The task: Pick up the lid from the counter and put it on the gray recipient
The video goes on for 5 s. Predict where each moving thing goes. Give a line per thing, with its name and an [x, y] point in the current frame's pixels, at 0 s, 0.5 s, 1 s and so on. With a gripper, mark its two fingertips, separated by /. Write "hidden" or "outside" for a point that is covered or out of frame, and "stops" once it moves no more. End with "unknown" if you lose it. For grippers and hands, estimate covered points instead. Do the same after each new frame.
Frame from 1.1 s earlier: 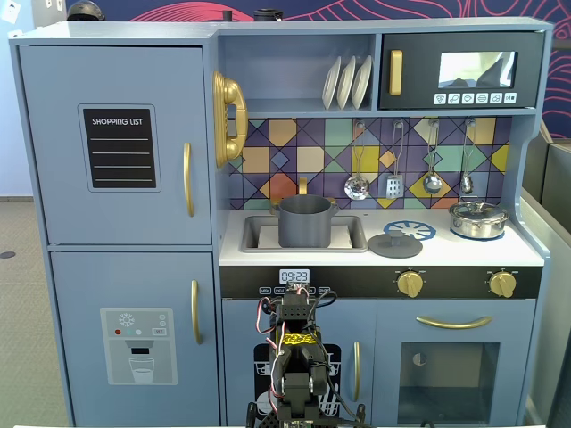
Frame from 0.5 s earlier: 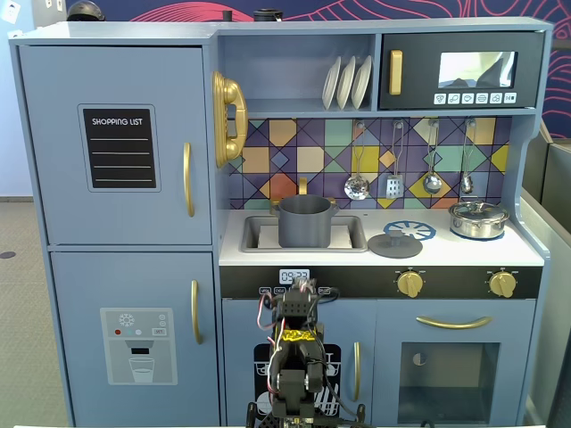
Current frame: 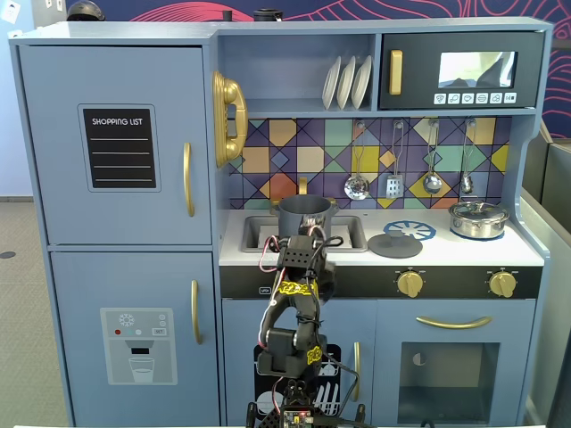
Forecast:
gray lid: [395, 244] [395, 244] [395, 244] [395, 244] [395, 244] [397, 244] [394, 235] [385, 215] [376, 194] [330, 188] [313, 194]
black robot gripper: [319, 270]/[327, 270] [347, 251]/[360, 250] [375, 232]/[393, 229] [383, 237]/[406, 235] [388, 236]/[412, 236] [393, 235]/[409, 235] [392, 226]/[400, 226] [381, 206]/[389, 206] [369, 186]/[378, 186] [326, 181]/[334, 181] [310, 187]/[318, 187]

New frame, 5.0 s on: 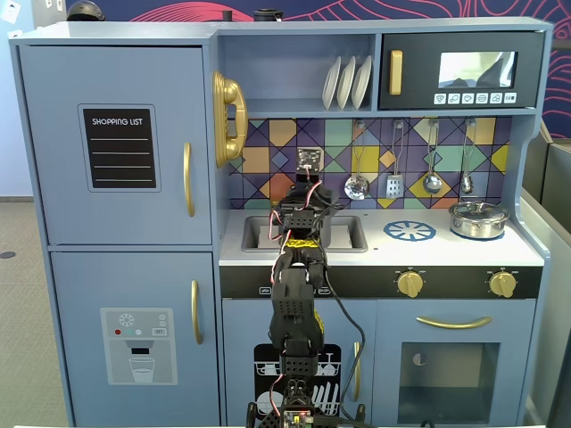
black robot gripper: [310, 187]/[318, 187] [304, 193]/[312, 193] [301, 193]/[311, 193] [300, 193]/[312, 193] [300, 194]/[315, 193] [300, 194]/[318, 193] [300, 201]/[318, 200] [299, 216]/[316, 216] [301, 281]/[311, 281] [298, 319]/[304, 319] [298, 319]/[303, 319]

